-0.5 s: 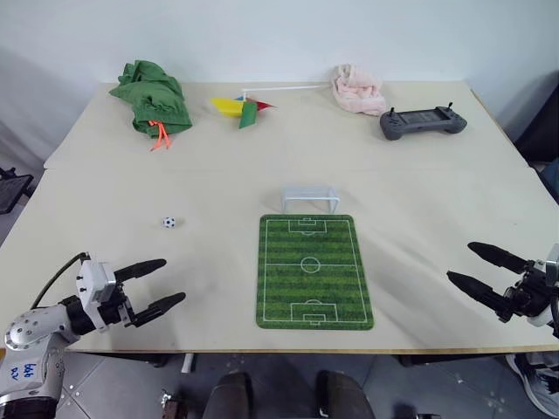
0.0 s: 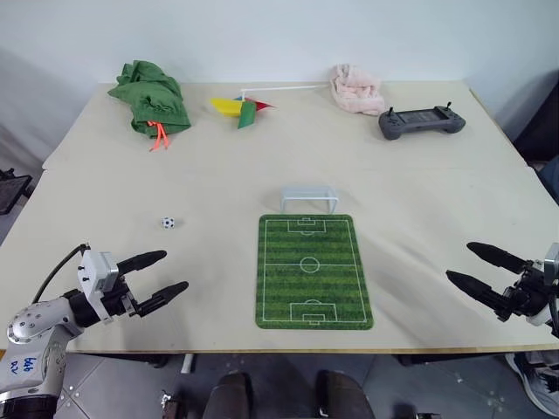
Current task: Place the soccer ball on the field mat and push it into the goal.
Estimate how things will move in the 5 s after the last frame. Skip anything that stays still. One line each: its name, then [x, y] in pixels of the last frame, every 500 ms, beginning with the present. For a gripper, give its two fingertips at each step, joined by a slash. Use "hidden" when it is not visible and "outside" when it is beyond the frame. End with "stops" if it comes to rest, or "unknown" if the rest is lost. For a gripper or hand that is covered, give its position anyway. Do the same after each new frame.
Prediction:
small soccer ball: [169, 223] [169, 223] [169, 223] [169, 223] [164, 222] [204, 251] [271, 274] [297, 312] [312, 315] [315, 319] [315, 319]
left gripper: [167, 253]/[189, 284] [149, 228]/[176, 253] [131, 203]/[164, 223] [156, 206]/[183, 223] [170, 215]/[181, 223] [214, 244]/[220, 257] [282, 264]/[287, 283] [309, 303]/[312, 323] [321, 306]/[326, 325] [325, 309]/[329, 328] [324, 287]/[334, 333]
right gripper: [467, 245]/[445, 272] [457, 242]/[438, 273] [447, 239]/[431, 274] [451, 253]/[431, 286] [462, 251]/[439, 282] [463, 245]/[451, 287] [459, 259]/[446, 303] [453, 300]/[439, 342] [471, 318]/[457, 363] [476, 320]/[463, 368] [476, 316]/[464, 364]

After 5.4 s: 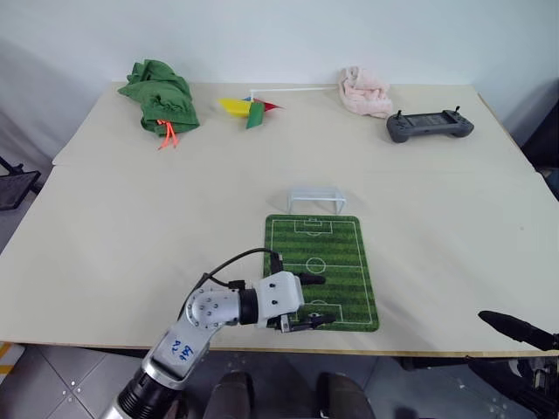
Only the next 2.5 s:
small soccer ball: [315, 319] [315, 319] [321, 288] [326, 210] [316, 195] [315, 195]
left gripper: [326, 279]/[335, 318] [320, 352]/[320, 361] [335, 299]/[335, 306] [316, 248]/[319, 253] [253, 241]/[256, 246] [206, 217]/[213, 224]
right gripper: [478, 314]/[467, 363] [480, 309]/[466, 352] [481, 319]/[468, 366] [475, 295]/[457, 334] [458, 242]/[443, 276] [444, 214]/[432, 249]

